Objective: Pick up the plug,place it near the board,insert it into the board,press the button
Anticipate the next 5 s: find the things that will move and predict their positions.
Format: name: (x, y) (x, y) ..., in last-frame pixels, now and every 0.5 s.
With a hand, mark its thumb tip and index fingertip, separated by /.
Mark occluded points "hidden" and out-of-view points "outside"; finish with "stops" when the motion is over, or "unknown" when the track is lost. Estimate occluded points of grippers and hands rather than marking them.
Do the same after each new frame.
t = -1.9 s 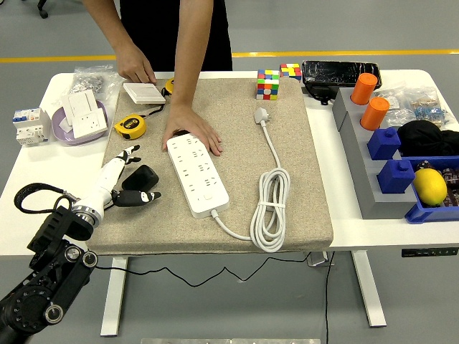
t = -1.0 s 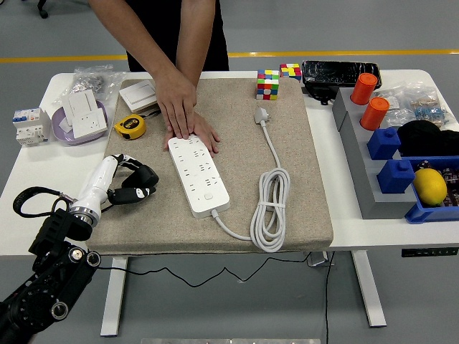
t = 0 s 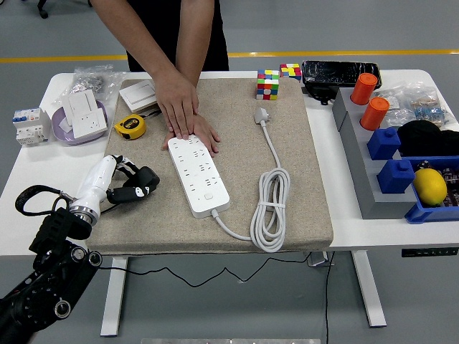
black power adapter plug: (142, 181) (141, 179) (141, 174) (160, 170) (171, 172) (174, 176) stops
left robot hand: (155, 188)/(139, 172) (153, 186)/(138, 170) (153, 181)/(138, 164) (171, 179)/(159, 157) (181, 182)/(171, 158) (182, 185)/(172, 161) (177, 184)/(169, 161) (178, 186)/(169, 162) (179, 187)/(169, 163) (178, 189)/(171, 152) (181, 184)/(172, 139)

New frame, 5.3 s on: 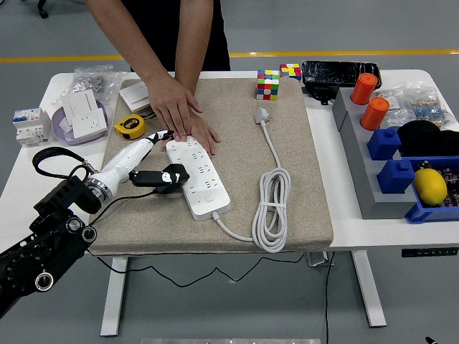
black power adapter plug: (171, 178) (171, 178) (171, 178) (171, 178) (171, 178) (171, 178) (171, 178) (173, 174) (173, 173) (175, 172) (177, 170)
left robot hand: (188, 176)/(173, 132) (164, 132)/(159, 117) (146, 135)/(146, 128) (154, 165)/(150, 151) (168, 177)/(164, 162) (178, 183)/(174, 168) (179, 182)/(173, 167) (182, 181)/(175, 163) (188, 178)/(179, 160) (197, 178)/(187, 157) (207, 182)/(197, 158)

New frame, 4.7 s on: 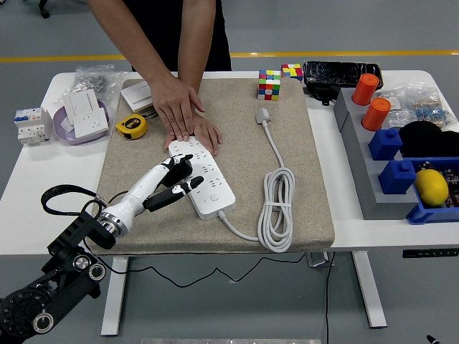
left robot hand: (202, 178)/(191, 156) (211, 184)/(200, 159) (223, 191)/(212, 163) (223, 188)/(213, 160) (228, 186)/(215, 154) (216, 195)/(204, 167) (178, 208)/(186, 186) (198, 212)/(209, 187) (199, 220)/(210, 195) (199, 224)/(211, 200) (200, 223)/(212, 202)

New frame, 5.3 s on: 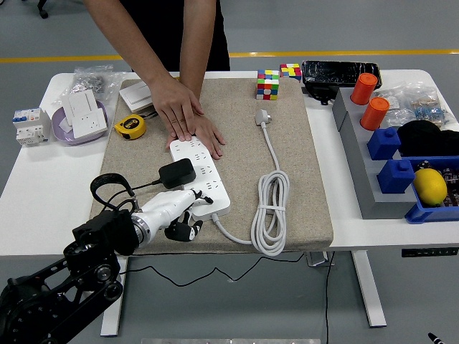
left robot hand: (201, 222)/(212, 202) (200, 221)/(211, 201) (199, 221)/(210, 202) (201, 215)/(212, 195) (216, 194)/(225, 174) (226, 188)/(217, 149) (207, 185)/(182, 132) (173, 174)/(143, 118) (171, 172)/(146, 116) (205, 205)/(213, 168) (208, 224)/(218, 189)
human hand on the left: (202, 113)/(193, 133) (202, 102)/(188, 114) (198, 103)/(185, 111) (195, 114)/(188, 129) (196, 117)/(189, 135) (197, 117)/(190, 136) stops

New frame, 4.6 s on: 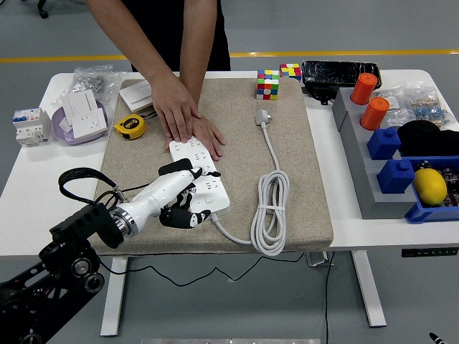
left robot hand: (209, 212)/(219, 175) (207, 226)/(218, 192) (203, 229)/(213, 196) (202, 230)/(212, 198) (201, 229)/(212, 198) (201, 233)/(212, 201) (201, 233)/(213, 201) (201, 232)/(212, 200) (200, 231)/(211, 199) (199, 232)/(211, 200) (203, 217)/(213, 183)
human hand on the left: (199, 118)/(190, 138) (200, 118)/(190, 138) (200, 118)/(190, 138) (200, 118)/(190, 138) (200, 118)/(190, 138) (200, 118)/(190, 138) (174, 102)/(167, 132) (173, 100)/(169, 129) (196, 110)/(191, 131) (192, 115)/(183, 139) (189, 121)/(187, 137)

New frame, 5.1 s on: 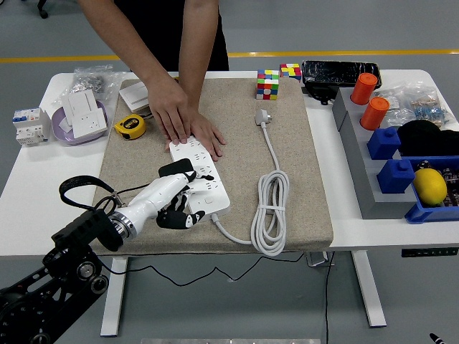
left robot hand: (204, 213)/(213, 178) (161, 151)/(161, 134) (88, 125)/(77, 97) (71, 128)/(57, 100) (66, 128)/(52, 100) (70, 120)/(59, 102) (67, 132)/(61, 105) (109, 138)/(75, 107) (169, 167)/(141, 121) (203, 177)/(186, 134) (203, 181)/(188, 144)
human hand on the left: (189, 122)/(189, 136) (179, 69)/(191, 58) (169, 186)/(197, 178) (176, 187)/(184, 188) (176, 187)/(183, 188) (175, 186)/(182, 186) (177, 189)/(184, 187) (204, 128)/(197, 134) (205, 113)/(195, 134) (207, 109)/(194, 134) (208, 109)/(194, 135)

